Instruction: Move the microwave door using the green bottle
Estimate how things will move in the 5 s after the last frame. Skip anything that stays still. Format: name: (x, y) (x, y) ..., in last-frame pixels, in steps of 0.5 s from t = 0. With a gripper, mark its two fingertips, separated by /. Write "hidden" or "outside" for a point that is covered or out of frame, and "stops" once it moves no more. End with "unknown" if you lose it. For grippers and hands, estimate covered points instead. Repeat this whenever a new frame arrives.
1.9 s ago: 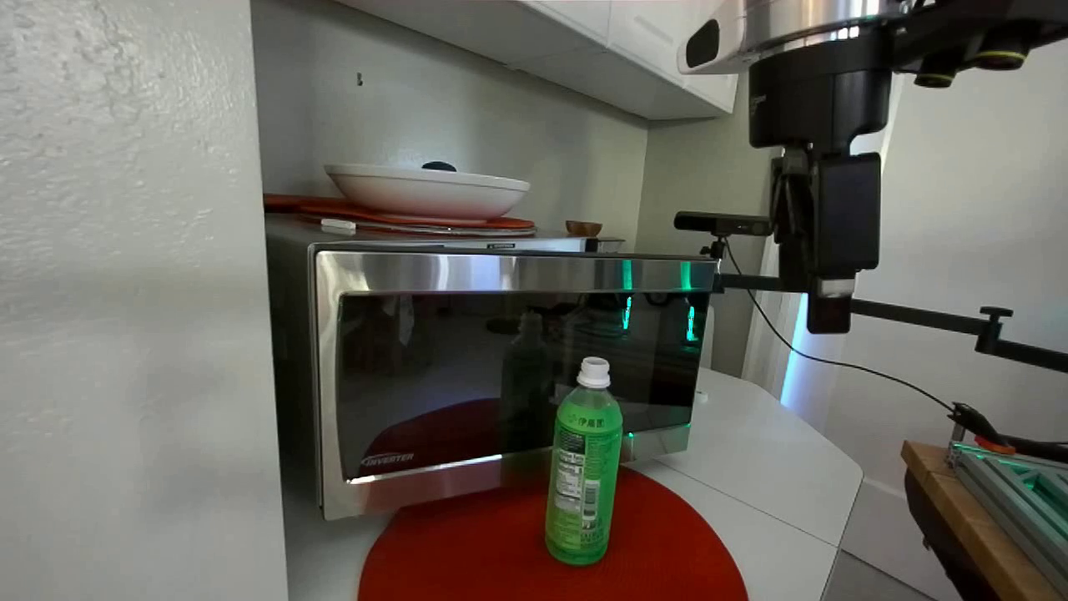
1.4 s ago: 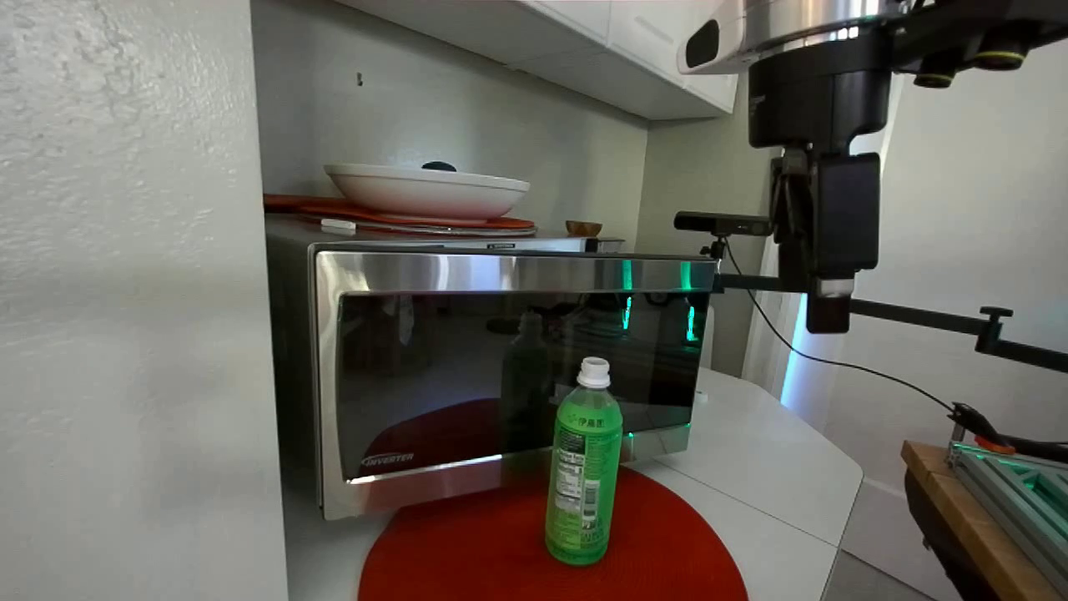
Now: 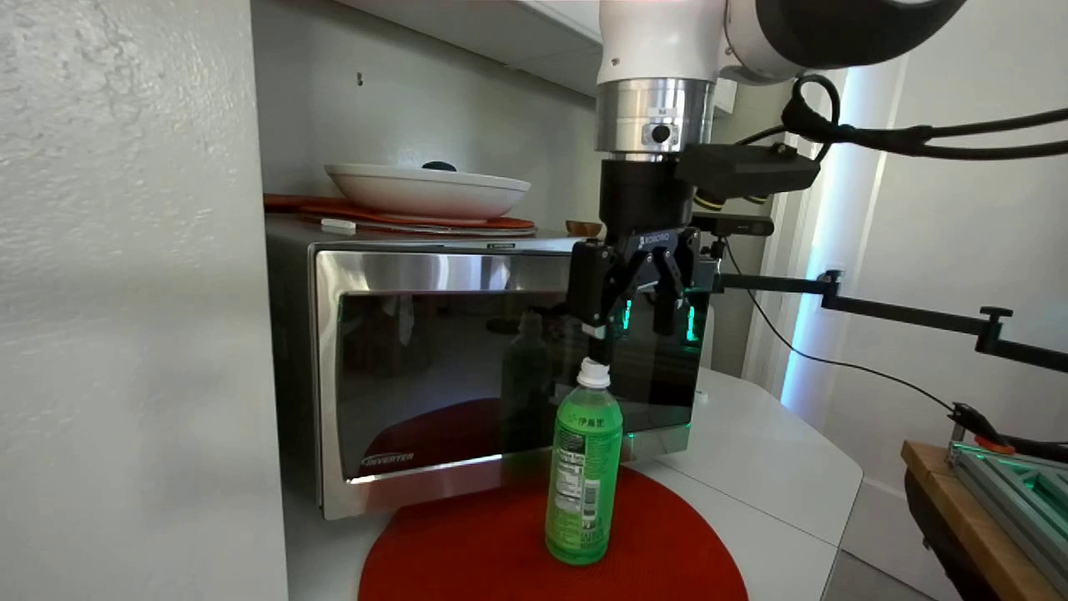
green bottle: (584, 469) (584, 469) (584, 469) (585, 469) (587, 469) (587, 468) (591, 462) (652, 374) (709, 288) (744, 226) (761, 211)
gripper: (661, 336)/(602, 362) (646, 347)/(581, 367) (641, 353)/(576, 373) (627, 369)/(582, 384) (618, 371)/(584, 382) (616, 370)/(583, 381) (605, 371)/(582, 379) (642, 289)/(620, 296) (716, 185)/(695, 191) (750, 132)/(727, 136) (764, 129)/(740, 134)

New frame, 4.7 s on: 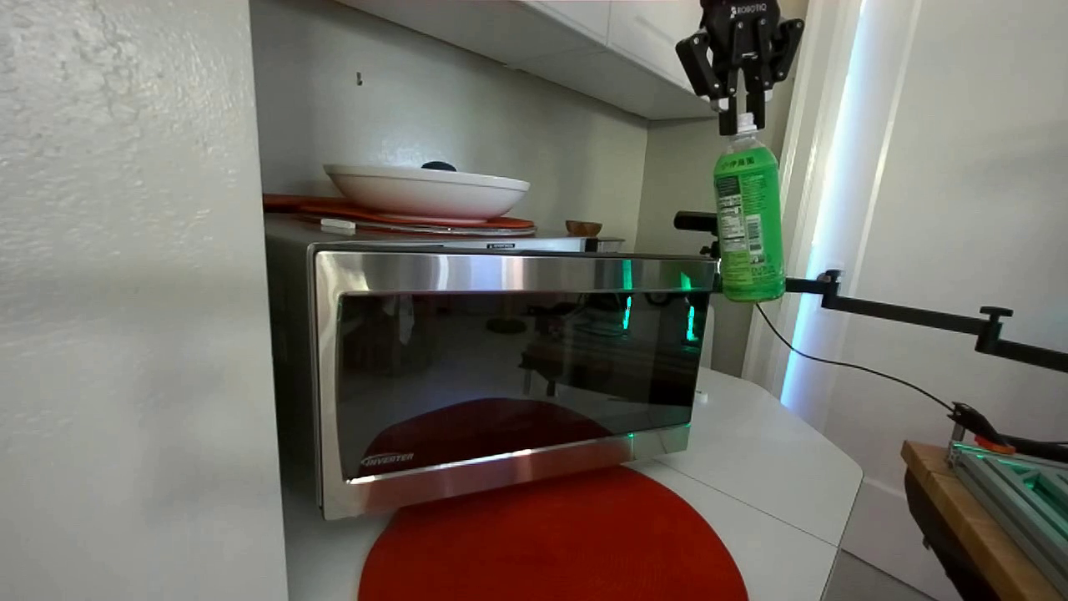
green bottle: (749, 215) (768, 208) (754, 219) (738, 239) (699, 244) (649, 236) (645, 241) (645, 247) stops
microwave door: (517, 369) (517, 369) (517, 369) (517, 369) (517, 369) (518, 369) (523, 372) (532, 376) (549, 389) (570, 407) (587, 424)
gripper: (754, 132)/(730, 136) (775, 127)/(750, 133) (763, 148)/(739, 154) (751, 173)/(727, 178) (717, 183)/(695, 184) (674, 178)/(653, 176) (663, 182)/(640, 178) (672, 182)/(649, 179) (678, 176)/(653, 172) (678, 170)/(651, 164) (679, 166)/(650, 158)

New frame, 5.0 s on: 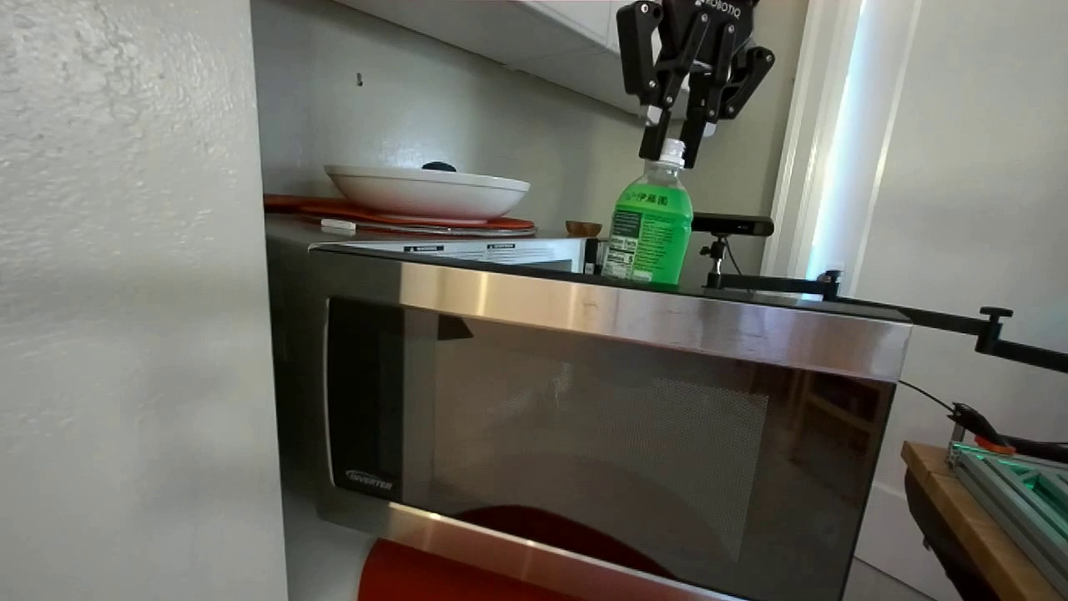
green bottle: (646, 252) (624, 263) (590, 277) (632, 314) (636, 364) (621, 391) hidden hidden hidden hidden hidden
microwave door: (587, 424) (605, 446) (619, 476) (630, 509) (622, 479) (613, 460) (606, 449) (601, 441) stops
gripper: (679, 166)/(650, 158) (663, 170)/(633, 161) (623, 175)/(592, 163) (662, 222)/(635, 219) (656, 276)/(632, 277) (636, 309)/(613, 310) (625, 337)/(601, 338) (624, 357)/(601, 359) (632, 356)/(593, 358) (663, 288)/(592, 290) (705, 177)/(628, 179)

